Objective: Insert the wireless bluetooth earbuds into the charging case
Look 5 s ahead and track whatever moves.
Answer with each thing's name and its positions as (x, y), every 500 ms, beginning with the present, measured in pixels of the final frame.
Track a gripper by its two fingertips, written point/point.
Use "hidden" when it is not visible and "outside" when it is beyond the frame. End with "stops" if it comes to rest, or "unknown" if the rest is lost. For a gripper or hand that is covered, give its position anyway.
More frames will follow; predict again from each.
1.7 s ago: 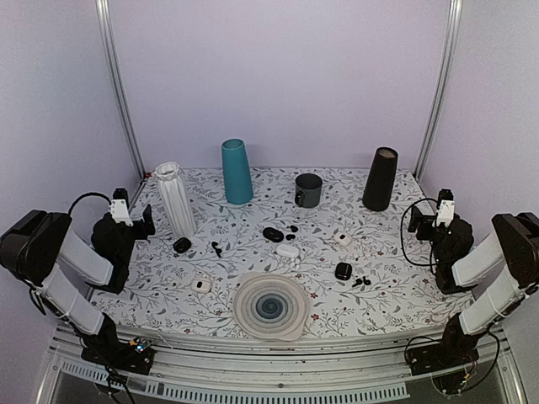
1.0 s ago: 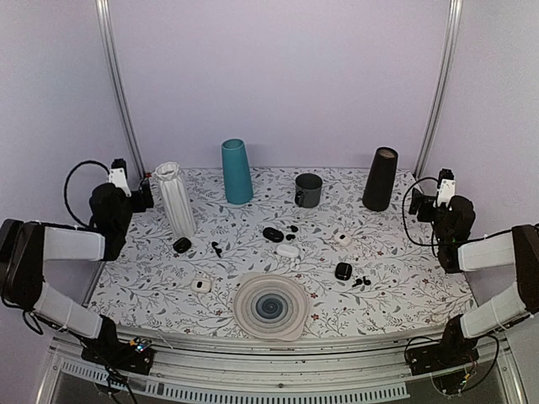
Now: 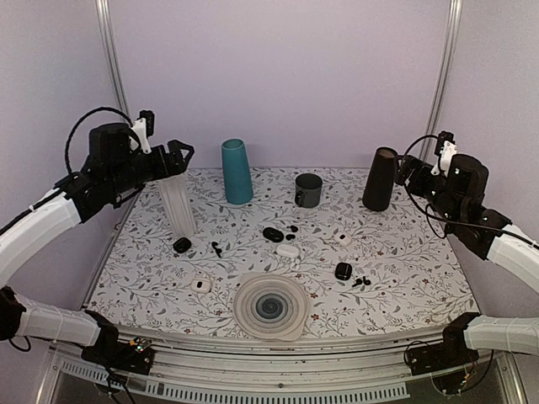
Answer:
glossy black charging case: (343, 271) (343, 271) (343, 271) (343, 271) (343, 271) (339, 270) (336, 270) (332, 269) (327, 268) (319, 243) (307, 214)
robot's left gripper: (166, 158)/(193, 150) (223, 198)/(252, 199) (237, 205)/(263, 206) (243, 205)/(267, 205) (248, 209)/(272, 207) (252, 206)/(275, 203) (252, 207)/(276, 204) (253, 207)/(276, 204) (262, 230)/(279, 223) (267, 219)/(281, 214) (282, 212)/(288, 209)
robot's right gripper: (397, 157)/(425, 169) (372, 197)/(399, 206) (352, 242)/(376, 247) (341, 260)/(359, 264) (341, 261)/(355, 263) (338, 265)/(350, 266) (329, 268)/(345, 270) (329, 267)/(339, 269) (327, 264)/(334, 265) (321, 239)/(327, 240) (307, 198)/(312, 199)

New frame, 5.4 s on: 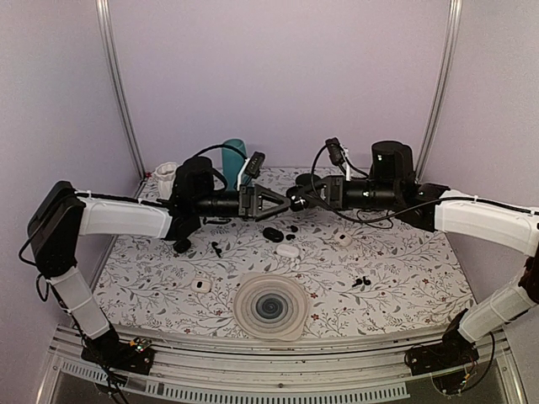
glossy black charging case: (296, 199) (293, 200) (292, 198) (287, 188) (284, 182) (287, 182) (283, 175) (283, 173) (287, 174) (290, 180) (292, 187)
robot's left gripper: (287, 206)/(289, 203) (291, 201)/(291, 199) (290, 198)/(290, 196) (283, 183)/(282, 182) (273, 178)/(273, 176) (284, 185)/(285, 183) (277, 174)/(277, 172) (280, 174)/(280, 172) (281, 177)/(281, 174) (268, 193)/(275, 201) (275, 197)/(279, 205)
robot's right gripper: (301, 193)/(304, 193) (297, 196)/(300, 196) (294, 193)/(305, 194) (307, 186)/(318, 189) (313, 194)/(321, 194) (295, 196)/(301, 195) (296, 177)/(302, 177) (289, 171)/(294, 171) (294, 172)/(296, 172) (297, 173)/(298, 173) (300, 184)/(301, 182)

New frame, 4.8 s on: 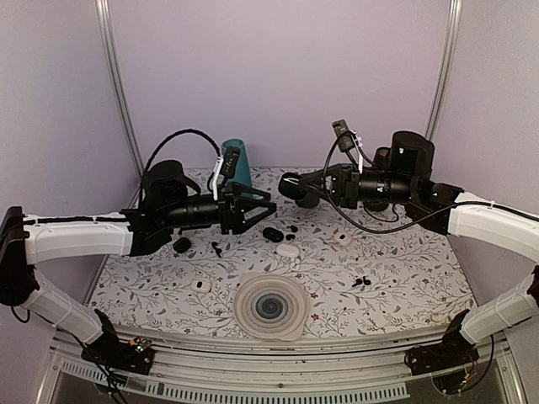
glossy black charging case: (292, 186) (291, 189) (291, 193) (291, 194) (291, 198) (288, 194) (282, 186) (277, 181) (275, 179) (270, 178) (269, 177)
robot's left gripper: (269, 197)/(274, 207) (282, 202)/(283, 208) (287, 196)/(287, 200) (287, 195)/(287, 198) (285, 202)/(284, 205) (284, 197)/(284, 200) (277, 191)/(278, 193) (272, 186)/(273, 189) (269, 183)/(270, 186) (264, 182)/(266, 185) (263, 181)/(265, 184)
robot's right gripper: (300, 182)/(302, 181) (300, 186)/(301, 184) (298, 189)/(299, 187) (297, 191)/(299, 186) (298, 184)/(307, 178) (299, 186)/(310, 180) (313, 171)/(330, 169) (345, 226)/(366, 233) (353, 277)/(370, 286) (355, 277)/(369, 288) (348, 266)/(363, 276)

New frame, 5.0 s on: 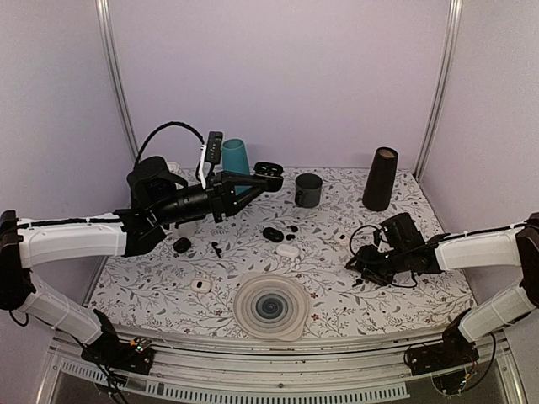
robot's right gripper: (347, 265)/(362, 275) (352, 270)/(366, 278) (349, 279)/(362, 286) (343, 276)/(355, 282) (343, 278)/(355, 282) (345, 273)/(357, 275) (347, 276)/(357, 277) (346, 276)/(353, 276) stops

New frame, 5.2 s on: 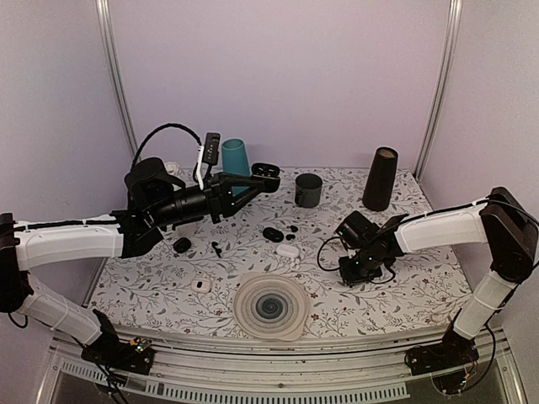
glossy black charging case: (266, 178) (264, 175) (264, 175) (273, 188) (288, 199) (292, 197) (292, 192) stops
robot's left gripper: (260, 182)/(262, 185) (260, 182)/(262, 185) (259, 179)/(261, 181) (269, 195)/(273, 196) (285, 206)/(288, 209) (288, 199)/(292, 203) (291, 198)/(294, 201) stops
robot's right gripper: (344, 279)/(352, 278) (346, 280)/(352, 278) (346, 274)/(351, 273) (332, 212)/(337, 212) (312, 177)/(317, 177) (295, 169)/(300, 169) (285, 171)/(291, 170) (282, 173)/(288, 173) (282, 175)/(288, 174) (280, 178)/(286, 178) (279, 179)/(286, 178)

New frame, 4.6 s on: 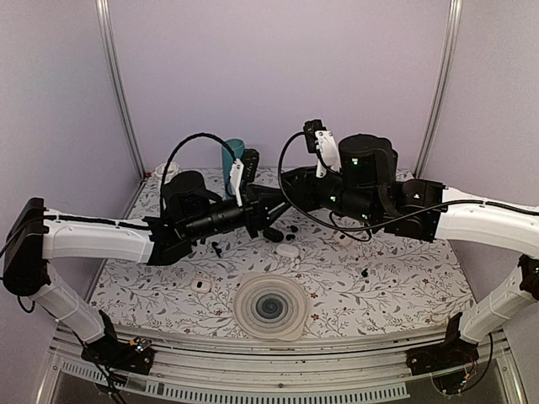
robot's right gripper: (280, 179)/(286, 178) (279, 179)/(286, 178) (278, 180)/(287, 179) (278, 183)/(293, 181) (288, 174)/(315, 172) (286, 162)/(318, 161) (280, 176)/(313, 174) (274, 177)/(308, 175) (275, 180)/(309, 177) (276, 182)/(310, 179) (280, 182)/(314, 180)

